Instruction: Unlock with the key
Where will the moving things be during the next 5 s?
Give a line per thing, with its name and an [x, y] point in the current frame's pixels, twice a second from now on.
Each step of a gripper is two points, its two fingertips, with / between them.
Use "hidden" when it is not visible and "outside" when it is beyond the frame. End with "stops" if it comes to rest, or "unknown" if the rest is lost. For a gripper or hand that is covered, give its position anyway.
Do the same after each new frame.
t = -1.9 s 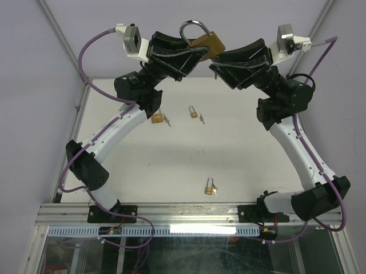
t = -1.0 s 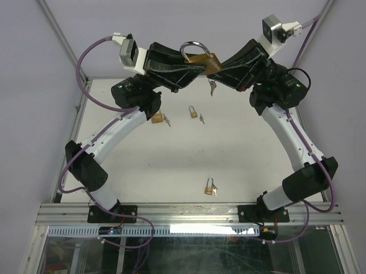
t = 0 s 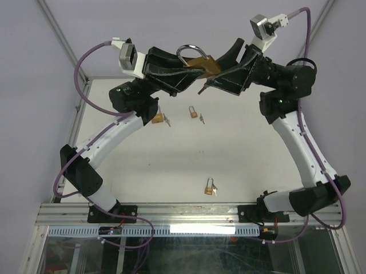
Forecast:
large brass padlock: [200, 62] [204, 49] [203, 41] [189, 42] [150, 38] [147, 38] [147, 38] [145, 39] [145, 41] [144, 43] [147, 45]
large silver keys on a ring: [207, 84] [212, 74] [214, 64] [203, 65] [170, 47] [168, 50] [169, 53] [166, 53] [167, 53] [168, 53] [171, 55]
robot's left gripper: [204, 61]/[203, 67] [207, 47]/[207, 51] [207, 41]/[207, 44] [195, 43]/[195, 45] [154, 36]/[154, 37] [152, 36]/[152, 37] [150, 35]/[150, 37] [150, 35]/[150, 37] [149, 35]/[149, 37] [151, 40]/[152, 42] [152, 43]/[154, 46]
robot's right gripper: [206, 79]/[201, 70] [211, 81]/[221, 61] [207, 71]/[217, 55] [205, 54]/[213, 39] [180, 39]/[184, 30] [170, 43]/[172, 37] [166, 42]/[167, 40] [161, 45]/[162, 44] stops

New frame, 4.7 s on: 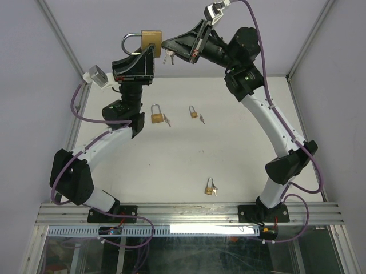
large brass padlock: [144, 44] [149, 46] [154, 48] [156, 49] [158, 49] [161, 53] [163, 54] [163, 56] [166, 58] [164, 56] [160, 54]
large silver keys on a ring: [168, 54] [173, 56] [178, 58] [179, 59] [180, 61] [182, 67] [182, 68] [183, 69] [184, 70] [183, 69] [181, 67]
robot's left gripper: [152, 41]/[153, 44] [153, 45]/[154, 48] [161, 47]/[160, 49] [166, 47]/[165, 47] [165, 47]/[164, 48] [167, 50]/[167, 53] [168, 52]/[169, 55] [169, 54]/[170, 56] [172, 56]/[172, 59] [174, 58]/[174, 61] [170, 53]/[170, 56]
robot's right gripper: [161, 44]/[161, 45] [163, 46]/[163, 47] [170, 51]/[170, 51] [172, 53]/[173, 52] [171, 55]/[172, 53] [164, 82]/[177, 61] [201, 50]/[204, 43] [188, 56]/[188, 52] [184, 63]/[184, 55] [178, 57]/[178, 52] [174, 50]/[174, 49]

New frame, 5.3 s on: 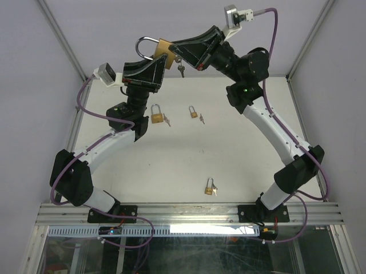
large brass padlock: [158, 53] [158, 52] [161, 55] [162, 56] [162, 56] [159, 57] [161, 62] [174, 74] [186, 86] [192, 96] [196, 95]
large silver keys on a ring: [180, 66] [179, 67] [181, 69] [183, 71] [179, 70] [177, 70] [178, 77] [186, 92] [194, 107] [197, 114] [199, 113]
robot's left gripper: [165, 50]/[166, 52] [166, 50]/[166, 53] [167, 51]/[167, 53] [169, 53]/[169, 56] [170, 54]/[170, 56] [167, 52]/[167, 55] [169, 61]/[169, 64] [175, 72]/[175, 76] [190, 88]/[190, 91] [197, 99]/[197, 102] [199, 99]/[199, 102]
robot's right gripper: [170, 44]/[170, 44] [170, 45]/[170, 44] [172, 48]/[172, 45] [184, 63]/[185, 58] [181, 65]/[181, 65] [175, 62]/[175, 62] [175, 70]/[175, 71] [182, 81]/[186, 81] [189, 74]/[195, 62] [181, 85]/[186, 76] [188, 86]/[189, 85]

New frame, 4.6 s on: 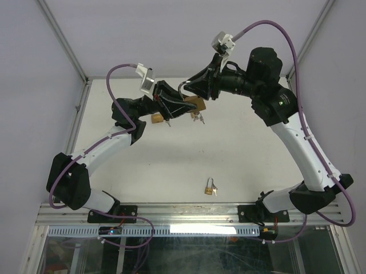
large brass padlock: [193, 98] [197, 94] [199, 100] [201, 106] [220, 105] [237, 109] [241, 125] [244, 133] [244, 133] hidden [244, 134]
large silver keys on a ring: [196, 115] [200, 112] [197, 115] [195, 118] [211, 116] [225, 117] [226, 126] [228, 130] stops
robot's left gripper: [197, 101]/[197, 104] [201, 96]/[201, 98] [199, 102]/[201, 104] [195, 109]/[206, 126] [194, 116]/[203, 135] [192, 118]/[202, 137] [194, 118]/[203, 136] [194, 118]/[203, 136] [180, 106]/[195, 118] [151, 105]/[170, 107] [148, 106]/[166, 107]
robot's right gripper: [184, 85]/[187, 81] [190, 85]/[190, 85] [196, 97]/[197, 97] [199, 101]/[200, 101] [231, 91]/[231, 91] [239, 95]/[240, 96] [247, 121]/[247, 122] [253, 126]/[258, 137] [259, 105]/[271, 117] [187, 104]/[202, 101] [187, 117]/[199, 113]

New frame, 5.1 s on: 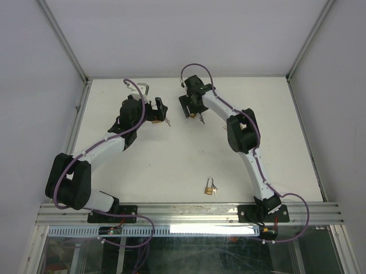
small silver keys on a ring: [202, 119] [202, 119] [202, 119] [202, 119] [202, 119] [202, 119] [201, 119] [198, 121] [189, 117] [184, 115] [184, 115]
robot's left gripper: [148, 105]/[167, 107] [149, 105]/[167, 107] [150, 105]/[168, 107] [150, 105]/[168, 107] [151, 105]/[168, 107] [150, 104]/[168, 107] [150, 104]/[168, 107] [156, 104]/[172, 109] [172, 110]/[176, 121] [184, 113]/[184, 125] [186, 118]/[186, 120]
robot's right gripper: [188, 117]/[199, 113] [182, 117]/[194, 112] [185, 117]/[193, 112] [189, 118]/[197, 113] [197, 113]/[202, 111] [197, 117]/[202, 115] [199, 119]/[201, 119] [198, 121]/[198, 121] [188, 113]/[188, 112] [184, 110]/[184, 110] [184, 110]/[184, 110]

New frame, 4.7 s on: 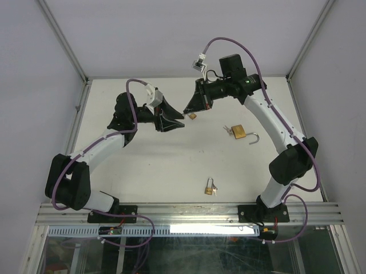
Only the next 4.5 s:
small silver keys on a ring: [184, 115] [183, 114] [183, 114] [187, 114] [189, 120] [189, 126] stops
robot's left gripper: [185, 117]/[185, 124] [186, 119]/[186, 120] [185, 117]/[186, 120] [185, 118]/[185, 119] [186, 120]/[186, 121] [183, 125]/[184, 125] [185, 126]/[185, 127] stops
robot's right gripper: [185, 112]/[185, 112] [184, 110]/[184, 110] [184, 110]/[184, 110] [186, 110]/[186, 110] [194, 121]/[194, 121] [198, 121]/[201, 119] [190, 127]/[191, 120] [189, 126]/[190, 123] stops

